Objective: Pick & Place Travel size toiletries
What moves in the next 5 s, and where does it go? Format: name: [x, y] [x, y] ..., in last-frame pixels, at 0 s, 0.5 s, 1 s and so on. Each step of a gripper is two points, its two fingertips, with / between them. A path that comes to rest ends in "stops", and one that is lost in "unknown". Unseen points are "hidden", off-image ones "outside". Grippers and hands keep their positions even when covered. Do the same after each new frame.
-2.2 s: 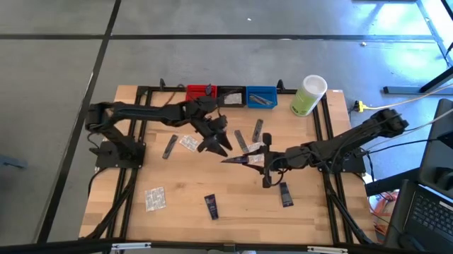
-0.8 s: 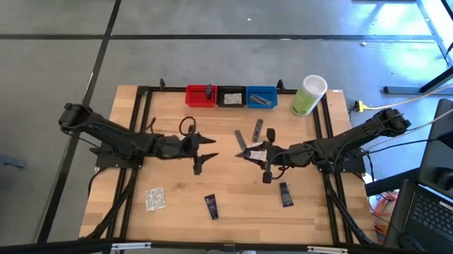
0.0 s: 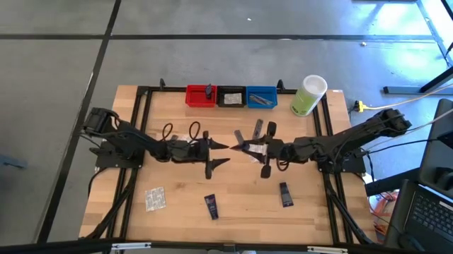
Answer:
dark blue toiletry tube: [240, 147] [238, 146] [238, 144] [239, 143] [239, 143] [239, 143] [241, 139] [236, 121] [223, 100] [213, 92] [203, 83]
robot's left gripper: [229, 148]/[231, 159] [227, 145]/[227, 158] [229, 143]/[230, 157] [231, 141]/[231, 152] [232, 144]/[232, 147] [232, 145]/[232, 145] [234, 145]/[234, 145] [226, 128]/[226, 128] [212, 101]/[212, 101] [197, 90]/[197, 90] [191, 85]/[191, 85]
robot's right gripper: [242, 149]/[244, 142] [241, 149]/[242, 141] [242, 148]/[243, 139] [243, 147]/[243, 137] [243, 147]/[243, 137] [243, 147]/[243, 137] [256, 144]/[257, 129] [262, 144]/[264, 133] [262, 152]/[264, 148] stops

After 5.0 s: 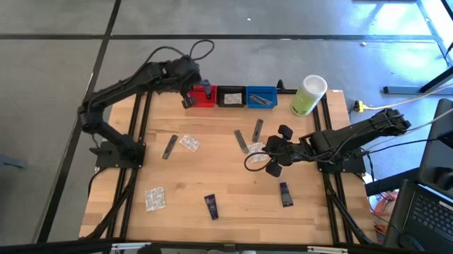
dark blue toiletry tube: [203, 83] [201, 86] [199, 88] [197, 91] [196, 92] stops
robot's left gripper: [191, 85]/[191, 85] [185, 87]/[185, 87] [183, 88]/[183, 88] [188, 86]/[188, 86] [189, 88]/[189, 88] [189, 91]/[189, 91] [190, 90]/[190, 90] [189, 92]/[189, 92] [192, 95]/[192, 95] [190, 91]/[190, 91] [188, 94]/[188, 94]

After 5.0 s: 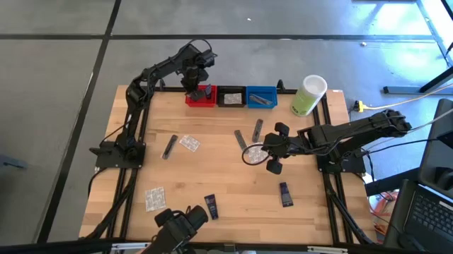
robot's left gripper: [188, 94]/[188, 94] [188, 95]/[188, 95] [187, 97]/[187, 97] [186, 95]/[187, 98] [187, 86]/[190, 90] [192, 82]/[194, 86] [203, 106]/[204, 108] [201, 130]/[201, 130] [199, 151]/[199, 151] [195, 164]/[195, 165] [189, 174]/[189, 174]
robot's right gripper: [262, 149]/[262, 149] [262, 149]/[262, 149] [262, 149]/[262, 149] [262, 149]/[262, 149] [262, 149]/[262, 149] [262, 149]/[262, 149] [264, 148]/[264, 148] [267, 150]/[267, 150] [271, 156]/[271, 156] [282, 169]/[282, 169] [282, 167]/[282, 167]

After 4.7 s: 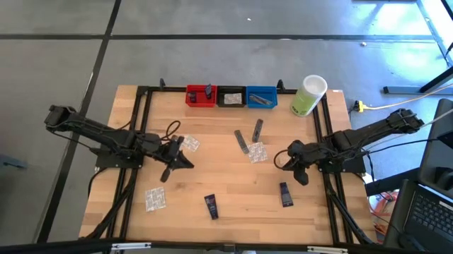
robot's left gripper: [194, 167]/[194, 168] [185, 176]/[185, 176] [170, 186]/[170, 186] [163, 193]/[163, 193] [160, 197]/[160, 197] [164, 201]/[164, 201] [158, 206]/[159, 211] [148, 214]/[150, 218] [141, 208]/[144, 210] [151, 198]/[154, 199] [157, 197]/[160, 198]
robot's right gripper: [283, 169]/[283, 169] [282, 163]/[282, 163] [288, 155]/[288, 155] stops

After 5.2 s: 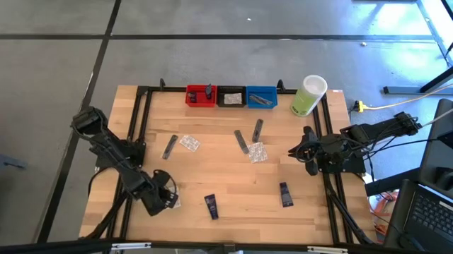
robot's left gripper: [165, 193]/[169, 195] [179, 188]/[180, 190] [196, 191]/[197, 197] [183, 188]/[184, 193] [185, 191]/[187, 196] [187, 185]/[191, 191] [181, 178]/[185, 183] [173, 177]/[179, 184] [180, 182]/[186, 189] [174, 181]/[181, 188] [173, 178]/[179, 185]

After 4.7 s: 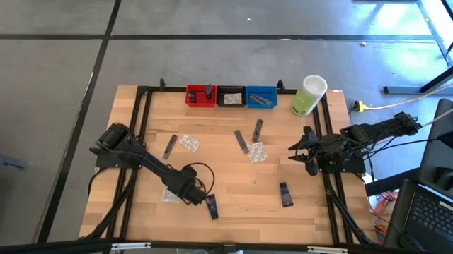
robot's left gripper: [174, 181]/[180, 188] [173, 178]/[180, 185] [173, 180]/[180, 186] [168, 179]/[175, 185] [168, 179]/[175, 185] [170, 179]/[176, 185] [179, 183]/[184, 189] [180, 185]/[185, 191] [180, 187]/[186, 192] stops

